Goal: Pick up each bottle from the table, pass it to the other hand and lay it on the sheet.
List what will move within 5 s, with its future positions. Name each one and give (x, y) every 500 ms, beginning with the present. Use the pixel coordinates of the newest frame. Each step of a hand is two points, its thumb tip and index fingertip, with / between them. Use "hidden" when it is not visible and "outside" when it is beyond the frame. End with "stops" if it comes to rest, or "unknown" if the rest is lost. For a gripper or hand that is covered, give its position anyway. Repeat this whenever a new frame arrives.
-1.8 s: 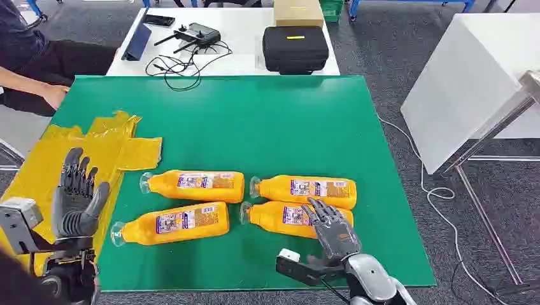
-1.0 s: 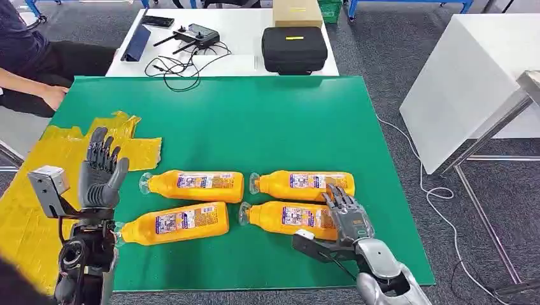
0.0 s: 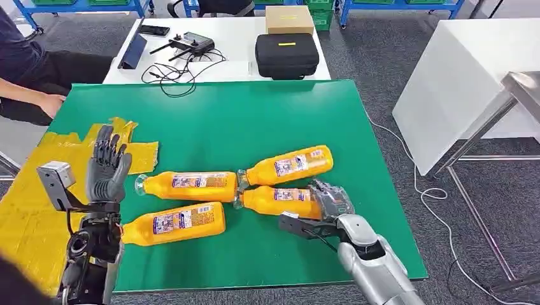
orange juice bottle: (288, 202) (286, 202) (285, 204) (276, 151) (246, 93) (206, 71) (151, 121) (134, 147) (139, 160) (128, 159) (78, 153)
orange juice bottle: (189, 185) (187, 185) (184, 185) (180, 184) (178, 184) (178, 184) (178, 184) (178, 184) hidden (178, 183) (178, 183)
left robot hand: (128, 154)/(125, 144) (134, 151)/(131, 142) (138, 148)/(135, 140) (143, 153)/(135, 139) (148, 161)/(135, 138) (149, 166)/(138, 137) (167, 149)/(157, 127) (162, 155)/(156, 124) (165, 167)/(157, 133) (155, 162)/(137, 139) (107, 156)/(77, 130)
right robot hand: (312, 216)/(309, 186) (311, 217)/(308, 187) (310, 219)/(305, 189) (296, 183)/(301, 141) (268, 140)/(282, 89) (237, 124)/(252, 72) (183, 158)/(195, 119) (171, 182)/(178, 139) (174, 196)/(180, 154) (186, 207)/(183, 166) (198, 212)/(185, 171)
human hand: (66, 98)/(62, 108) (65, 98)/(61, 108) (64, 97)/(61, 107) (65, 93)/(62, 104) (68, 88)/(64, 98) (70, 83)/(66, 92) stops

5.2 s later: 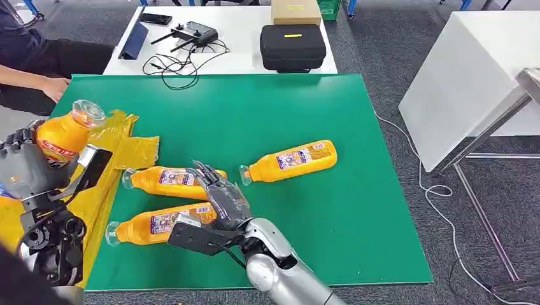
orange juice bottle: (46, 153) (64, 172) (83, 188) (80, 195) (82, 191) (83, 187) (83, 184) (84, 178) (83, 154) (82, 126) (81, 98)
left robot hand: (74, 160)/(40, 121) (91, 178)/(69, 140) (112, 190)/(90, 156) (118, 191)/(88, 157) (120, 187)/(98, 153) (121, 184)/(107, 149) (78, 146)/(92, 127) (58, 141)/(88, 120) (51, 141)/(85, 118) (45, 141)/(81, 116) (39, 141)/(78, 115)
right robot hand: (199, 212)/(186, 169) (208, 211)/(192, 170) (211, 214)/(193, 173) (209, 218)/(191, 176) (210, 218)/(194, 177) (211, 219)/(197, 179) (207, 222)/(193, 181) (191, 228)/(176, 195) (191, 233)/(177, 202) (195, 237)/(184, 206) (200, 242)/(190, 210)
human hand: (70, 81)/(66, 91) (70, 81)/(66, 91) (70, 81)/(66, 91) (70, 81)/(66, 91) (70, 82)/(65, 91) (69, 83)/(64, 92) (69, 94)/(71, 101) (76, 127)/(87, 138) (76, 122)/(84, 132) (74, 105)/(76, 114) (71, 88)/(68, 96)

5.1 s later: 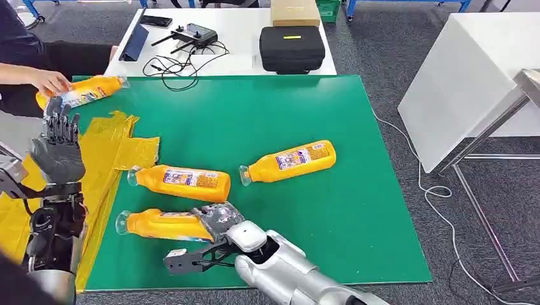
orange juice bottle: (81, 93) (84, 81) (89, 69) (99, 58) (105, 51) stops
orange juice bottle: (175, 226) (162, 179) (155, 149) (156, 146) (154, 131) (148, 116) (137, 136) (116, 170) (108, 184) (107, 186) (113, 186)
left robot hand: (38, 141)/(77, 115) (47, 145)/(75, 121) (60, 149)/(74, 126) (77, 150)/(74, 126) (97, 156)/(99, 128) (112, 164)/(140, 132) (111, 167)/(141, 134) (99, 175)/(131, 137) (92, 186)/(126, 144) (91, 187)/(126, 147) (98, 187)/(129, 161)
right robot hand: (201, 243)/(192, 211) (201, 207)/(189, 167) (202, 184)/(188, 140) (204, 182)/(190, 137) (199, 173)/(189, 126) (190, 164)/(186, 115) (181, 181)/(176, 133) (165, 213)/(155, 164) (158, 230)/(146, 180) (157, 232)/(144, 182) (162, 232)/(150, 182)
human hand: (71, 85)/(66, 93) (72, 69)/(77, 88) (80, 61)/(90, 85) (95, 65)/(105, 84) (90, 74)/(93, 87) (69, 83)/(63, 93) stops

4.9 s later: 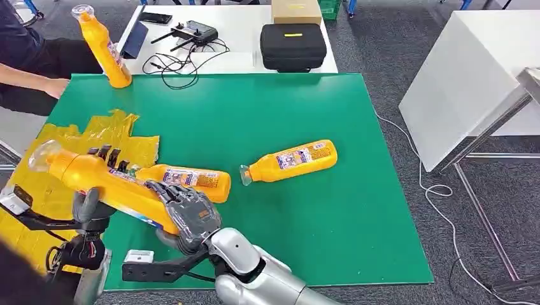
orange juice bottle: (110, 188) (127, 180) (95, 163) (84, 163) (73, 163) (62, 163) (84, 173) (99, 185) (116, 199) (120, 200) (126, 198)
left robot hand: (94, 190)/(126, 161) (116, 178)/(140, 159) (101, 156)/(86, 139) (101, 161)/(87, 138) (101, 167)/(88, 136) (100, 173)/(89, 135) (120, 180)/(115, 143) (132, 191)/(130, 156) (145, 209)/(146, 173) (152, 214)/(145, 171) (163, 217)/(154, 175)
right robot hand: (159, 233)/(147, 184) (174, 227)/(164, 177) (221, 192)/(209, 152) (230, 190)/(218, 149) (240, 188)/(227, 145) (249, 185)/(236, 142) (245, 187)/(231, 147) (241, 189)/(226, 150) (238, 191)/(221, 153) (235, 194)/(218, 157) (235, 196)/(218, 157)

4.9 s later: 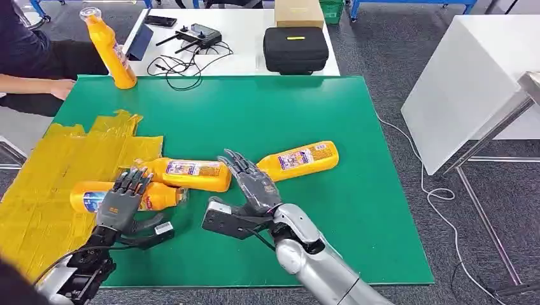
orange juice bottle: (127, 197) (124, 200) (116, 197) (108, 189) (18, 107) (80, 72) (90, 68) stops
orange juice bottle: (293, 162) (293, 162) (293, 162) (293, 162) (293, 162) (293, 162) (293, 162) (293, 162) (293, 162) (293, 162) (306, 161)
left robot hand: (162, 216)/(153, 174) (163, 220)/(156, 177) (105, 193)/(88, 134) (62, 179)/(35, 108) (65, 179)/(35, 113) (58, 182)/(28, 120) (54, 186)/(23, 125) (42, 179)/(8, 152) (42, 177)/(1, 167) (49, 179)/(0, 172) (65, 169)/(14, 155)
right robot hand: (235, 195)/(218, 157) (237, 197)/(220, 160) (248, 190)/(234, 152) (262, 184)/(249, 146) (342, 188)/(328, 155) (381, 173)/(366, 142) (357, 162)/(343, 131) (312, 164)/(300, 134) (300, 170)/(291, 141) (308, 174)/(302, 147) (322, 175)/(318, 147)
human hand: (76, 82)/(71, 92) (54, 82)/(62, 90) (73, 127)/(85, 133) (92, 162)/(85, 182) outside (91, 85)/(105, 104) (76, 83)/(76, 97) (71, 81)/(67, 91) stops

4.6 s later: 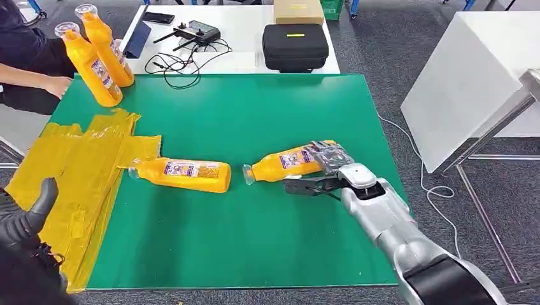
orange juice bottle: (293, 162) (308, 161) (323, 161) (327, 163) (329, 165) (328, 172) (329, 174) (300, 144) (283, 88) (221, 100) (152, 130)
left robot hand: (50, 179)/(0, 173) (67, 167)/(16, 152) (85, 154)/(32, 131) (88, 149)/(35, 126) (87, 146)/(35, 123) (88, 145)/(35, 123) (86, 146)/(34, 123) (84, 171)/(46, 144) (83, 189)/(84, 152) (118, 162)/(125, 129) (124, 156)/(121, 127)
right robot hand: (309, 174)/(304, 147) (324, 175)/(321, 147) (340, 175)/(337, 147) (344, 177)/(343, 149) (345, 179)/(345, 151) (347, 184)/(348, 158) (348, 186)/(350, 162) (326, 164)/(326, 132) (312, 120)/(312, 79) (255, 135)/(254, 90) (194, 161)/(196, 118)

